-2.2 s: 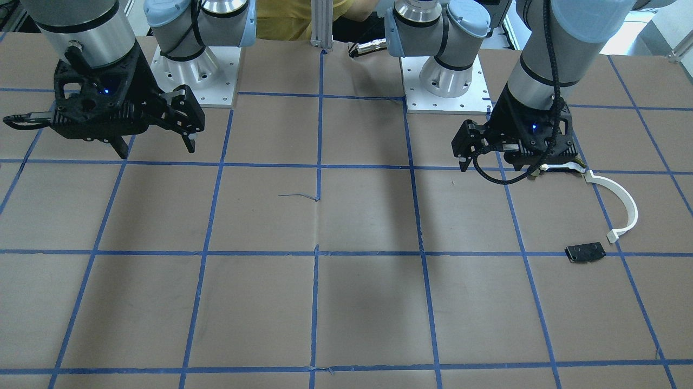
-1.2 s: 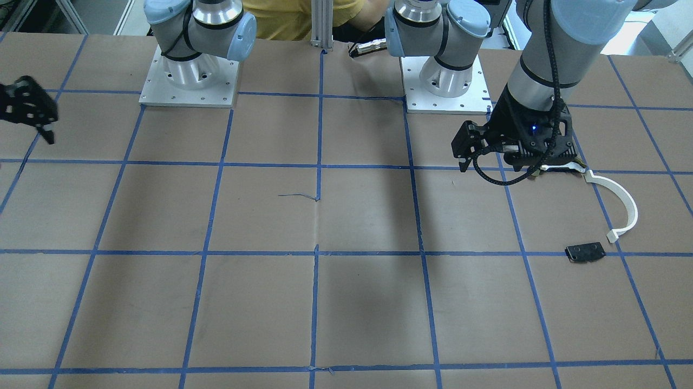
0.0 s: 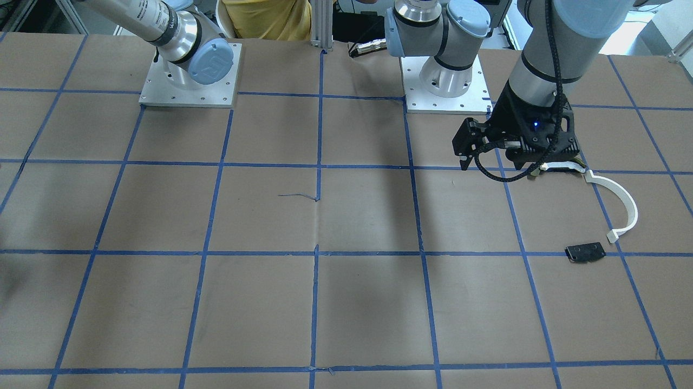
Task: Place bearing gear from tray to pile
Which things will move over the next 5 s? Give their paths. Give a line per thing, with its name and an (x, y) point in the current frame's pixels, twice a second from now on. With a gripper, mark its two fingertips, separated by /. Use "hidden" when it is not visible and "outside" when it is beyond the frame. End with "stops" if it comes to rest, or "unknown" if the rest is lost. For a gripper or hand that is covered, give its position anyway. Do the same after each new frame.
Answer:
robot's left gripper: (512, 167)/(463, 167) (512, 167)/(463, 167) (510, 168)/(462, 169) (509, 170)/(461, 170) (509, 170)/(461, 170) (510, 170)/(461, 170) (510, 170)/(461, 170) (513, 170)/(465, 170) (517, 171)/(469, 172) (480, 188)/(435, 190) (410, 219)/(367, 221)
robot's right gripper: outside outside outside outside outside (83, 212)/(71, 218) (260, 218)/(249, 220) (338, 218)/(328, 218) (302, 228)/(264, 228) (114, 229)/(65, 230) outside

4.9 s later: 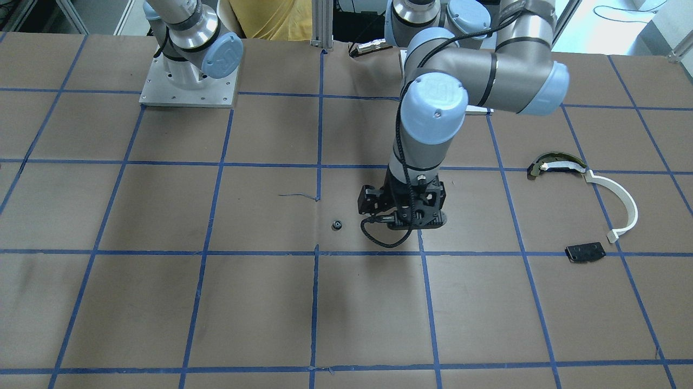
robot's left gripper: (417, 216)/(374, 218) (371, 230)/(332, 231) (357, 230)/(321, 230) (355, 227)/(320, 227) (351, 223)/(324, 223) (341, 221)/(331, 221) (369, 228)/(359, 229) (481, 237)/(471, 238) (571, 221)/(562, 222) (593, 207)/(584, 207) (590, 210)/(582, 211)
robot's right gripper: outside outside outside outside outside outside (38, 235)/(25, 236) (216, 232)/(205, 231) (330, 222)/(320, 221) (346, 222)/(329, 222) (268, 223)/(221, 227)

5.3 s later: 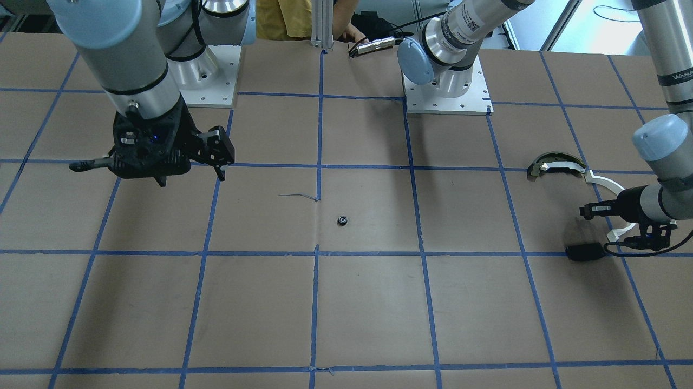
robot's left gripper: (588, 211)/(581, 212) (596, 207)/(577, 208) (603, 215)/(570, 219) (538, 240)/(499, 244) (448, 233)/(409, 240) (383, 226)/(346, 234) (363, 218)/(328, 228) (360, 216)/(328, 226) (354, 217)/(332, 224) (348, 215)/(336, 219) (350, 218)/(341, 220)
robot's right gripper: (222, 179)/(169, 184) (213, 163)/(157, 168) (202, 175)/(142, 180) (199, 162)/(139, 166) (190, 156)/(129, 161) (175, 159)/(115, 164) (177, 166)/(118, 170) stops

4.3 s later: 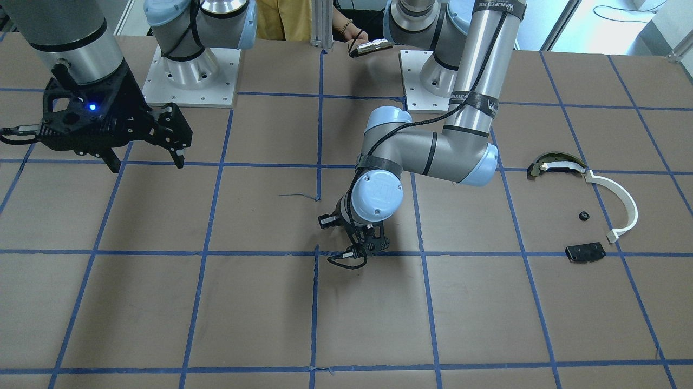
robot's left gripper: (353, 216)/(332, 222) (346, 215)/(338, 218) (373, 228)/(364, 230) (472, 238)/(461, 239) (551, 220)/(541, 221) (578, 207)/(569, 208) (592, 212)/(583, 212) (587, 215)/(578, 215) (582, 215)/(574, 216) (578, 211)/(564, 211) (602, 210)/(569, 212)

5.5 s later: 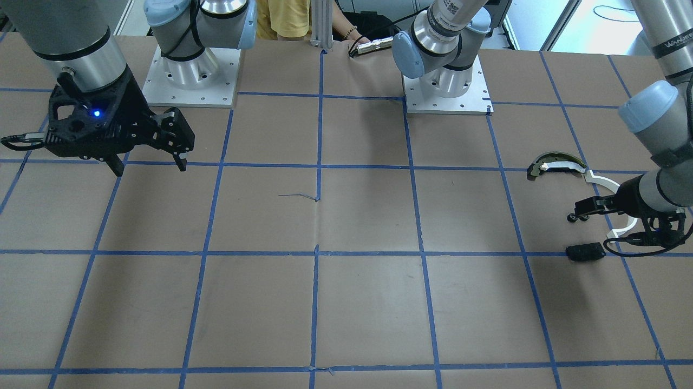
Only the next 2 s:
robot's left gripper: (615, 211)/(576, 213) (597, 210)/(554, 212) (545, 190)/(496, 188) (517, 171)/(467, 166) (517, 156)/(466, 150)

